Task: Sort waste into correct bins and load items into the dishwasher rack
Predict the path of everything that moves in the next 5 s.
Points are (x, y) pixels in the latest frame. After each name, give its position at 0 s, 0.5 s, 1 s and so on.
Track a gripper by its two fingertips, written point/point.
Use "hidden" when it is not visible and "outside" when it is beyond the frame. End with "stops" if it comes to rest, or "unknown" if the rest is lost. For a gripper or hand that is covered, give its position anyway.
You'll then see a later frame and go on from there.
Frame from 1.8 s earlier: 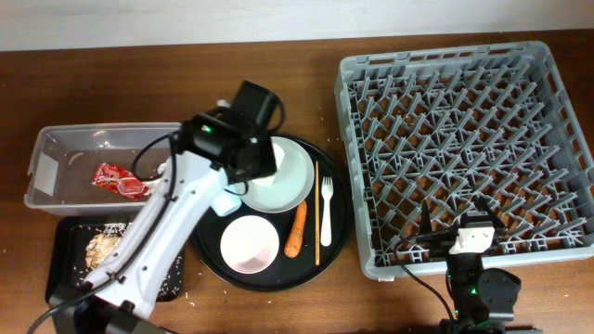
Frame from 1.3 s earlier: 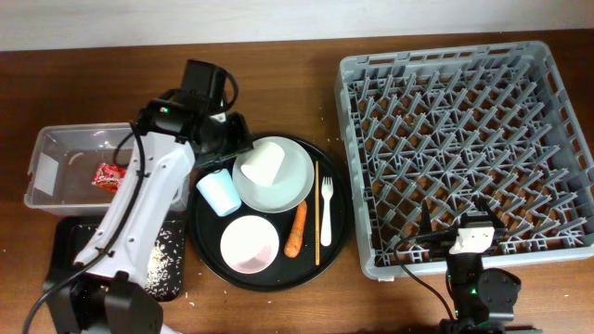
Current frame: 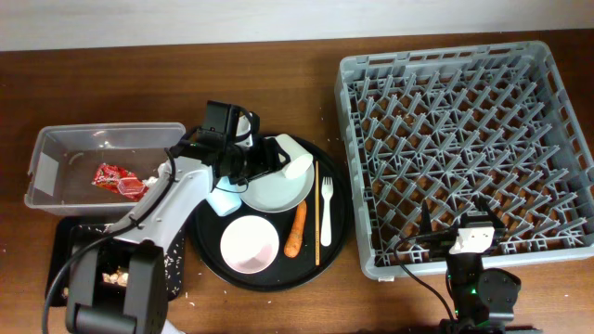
white cup: (292, 156) (289, 152) hidden hidden (274, 150) (276, 150) (268, 162) (257, 160) stops
robot's left gripper: (265, 168)/(288, 159) (314, 189)/(314, 189) (296, 170)/(296, 170) (254, 158)/(254, 158) (225, 152)/(250, 145) (264, 149)/(286, 143) (245, 144)/(266, 136) (223, 147)/(241, 138) (241, 178)/(256, 165) (249, 172)/(261, 157) (256, 155)/(256, 154)

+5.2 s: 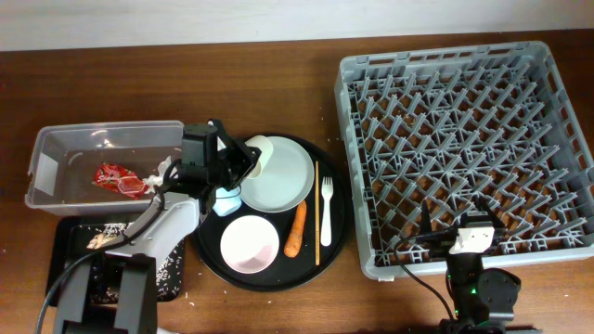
white cup: (257, 157) (263, 158) (271, 150) (286, 130) (335, 138) (353, 149) (368, 158) (374, 161) (373, 156) (371, 154) (408, 132)
robot's left gripper: (257, 152)/(257, 152) (259, 151)/(259, 151) (274, 144)/(274, 144) (283, 132)/(283, 132) (318, 145)/(318, 145) (343, 168)/(343, 168) (354, 169)/(354, 169) (358, 168)/(358, 168) (356, 166)/(356, 166) (354, 163)/(354, 167) (317, 140)/(317, 143)
robot's right gripper: (426, 202)/(476, 199) (426, 202)/(476, 199) (422, 202)/(470, 199) (421, 173)/(469, 163) (378, 184)/(386, 151) (380, 183)/(383, 142) (380, 177)/(382, 144) (379, 182)/(382, 148) (380, 173)/(383, 148) (380, 170)/(382, 147) (399, 130)/(417, 120)

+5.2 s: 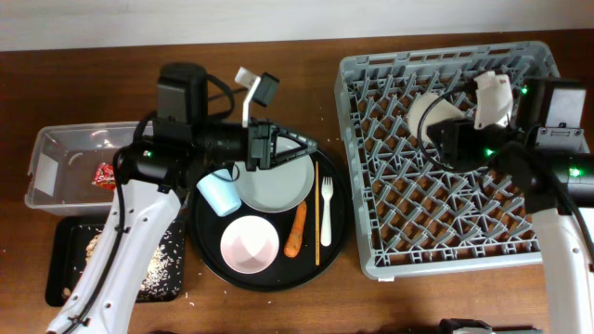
white cup: (433, 118) (443, 176) (444, 180) (438, 183) (432, 186) stops
light blue cup: (219, 192) (219, 192) (219, 192) (219, 192) (219, 192) (219, 192) (221, 198) (227, 205) (221, 188) (287, 123) (331, 118)
robot's left gripper: (313, 143)/(315, 145) (268, 160)/(275, 160) (262, 161)/(270, 161) (260, 162)/(271, 161) (243, 156)/(253, 156) (199, 157)/(224, 162) (212, 177)/(236, 183) (224, 195)/(234, 196) (234, 180)/(234, 180) (286, 105)/(286, 105) (318, 113)/(318, 113)
robot's right gripper: (432, 129)/(456, 126) (438, 172)/(462, 174) (440, 172)/(462, 174) (437, 180)/(459, 182) (429, 164)/(477, 170) (431, 152)/(480, 158) (431, 152)/(480, 158) (431, 152)/(480, 158) (431, 152)/(480, 158) (424, 149)/(471, 155) (375, 135)/(392, 134)

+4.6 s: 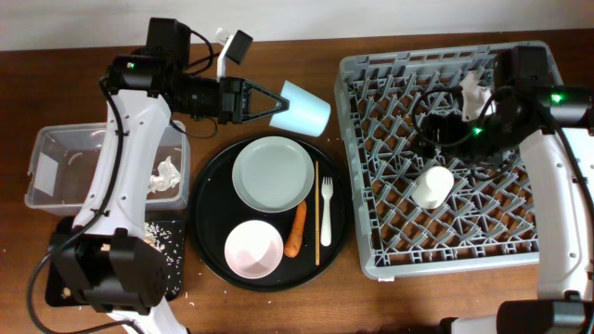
light blue cup: (301, 109) (339, 120) (340, 117) (336, 109) (337, 105) (341, 103) (343, 100) (372, 103) (412, 118) (415, 134) (408, 145)
robot's left gripper: (288, 103)/(288, 103) (326, 114)/(326, 114) (327, 114)/(327, 114) (322, 107)/(322, 107) (327, 103)/(327, 103) (326, 104)/(326, 104) (326, 103)/(326, 104) (307, 92)/(306, 98) (280, 124)/(285, 125) (251, 132)/(258, 132) (249, 133)/(257, 133)
robot's right gripper: (414, 147)/(458, 155) (363, 139)/(378, 133) (343, 139)/(354, 128) (358, 128)/(366, 117) (356, 125)/(364, 110) (343, 127)/(350, 112) (343, 122)/(348, 107) (372, 121)/(386, 114) (426, 135)/(452, 138) (404, 145)/(429, 145) (397, 147)/(429, 147)

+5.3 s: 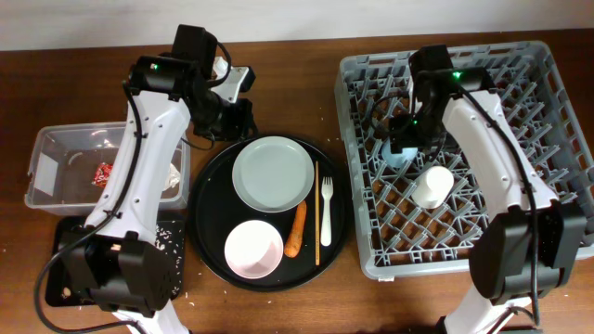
pink bowl: (253, 249) (253, 249) (253, 249) (253, 249) (253, 249) (253, 239) (258, 216) (270, 174) (278, 151) (280, 154) (296, 141)
robot's left gripper: (249, 133)/(256, 133) (221, 159)/(229, 159) (212, 227)/(227, 227) (207, 245)/(242, 244) (217, 251)/(242, 249) (225, 251)/(238, 250) (219, 207)/(219, 207) (230, 169)/(230, 169) (249, 156)/(249, 156) (252, 157)/(252, 157) (246, 153)/(261, 151)
robot's right gripper: (397, 147)/(432, 146) (406, 122)/(457, 120) (406, 122)/(457, 120) (406, 122)/(457, 120) (406, 122)/(457, 120) (406, 122)/(457, 120) (406, 122)/(457, 120) (349, 133)/(370, 131) (298, 145)/(320, 138) (298, 145)/(310, 140) (308, 142)/(308, 142)

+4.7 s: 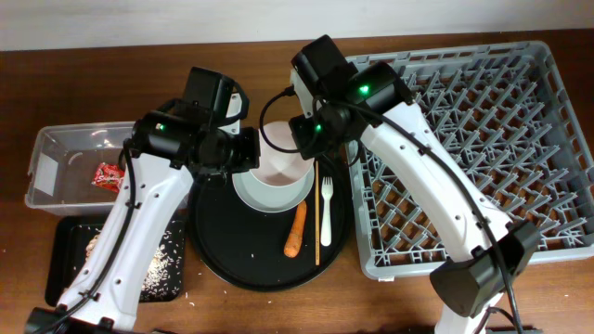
pink bowl: (281, 154) (306, 133) hidden hidden hidden (412, 76) (402, 87) (394, 101) (396, 102) (393, 104) (388, 108)
robot's left gripper: (252, 157)/(252, 157) (214, 140)/(234, 137) (176, 140)/(227, 130) stops
robot's right gripper: (305, 143)/(306, 143) (333, 126)/(334, 126) (456, 35)/(456, 35) (446, 40)/(447, 40) (436, 56)/(436, 56) (419, 66)/(421, 64) (387, 85)/(400, 69) (363, 92)/(381, 78) (439, 84)/(439, 84) (393, 106)/(393, 106) (406, 93)/(406, 93)

